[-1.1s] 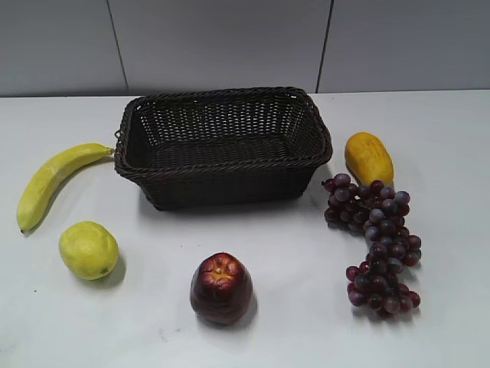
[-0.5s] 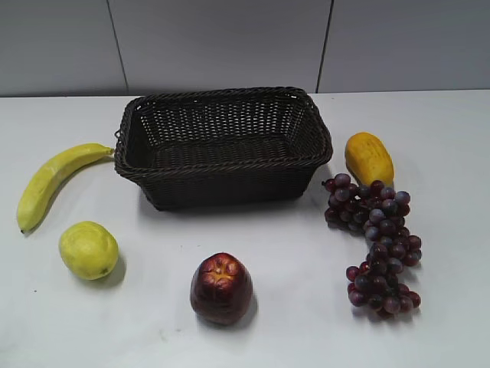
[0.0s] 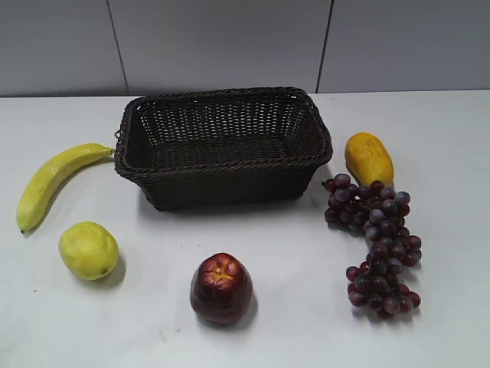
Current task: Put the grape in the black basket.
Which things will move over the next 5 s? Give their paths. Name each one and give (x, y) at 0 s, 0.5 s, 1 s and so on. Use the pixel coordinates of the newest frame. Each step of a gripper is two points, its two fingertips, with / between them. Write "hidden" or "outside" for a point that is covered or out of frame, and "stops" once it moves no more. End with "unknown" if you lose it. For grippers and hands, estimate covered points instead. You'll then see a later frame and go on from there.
bunch of purple grapes: (377, 242) (377, 242) (377, 242) (379, 239) (390, 224) (402, 141) (372, 59) (299, 94) (252, 123) (247, 138) (247, 143)
robot's right gripper: outside outside (369, 204)/(413, 197) (354, 219)/(389, 214) (362, 219)/(382, 216) (389, 73)/(412, 71) outside (243, 46)/(259, 42) (234, 122)/(248, 119) (267, 19)/(304, 17) outside

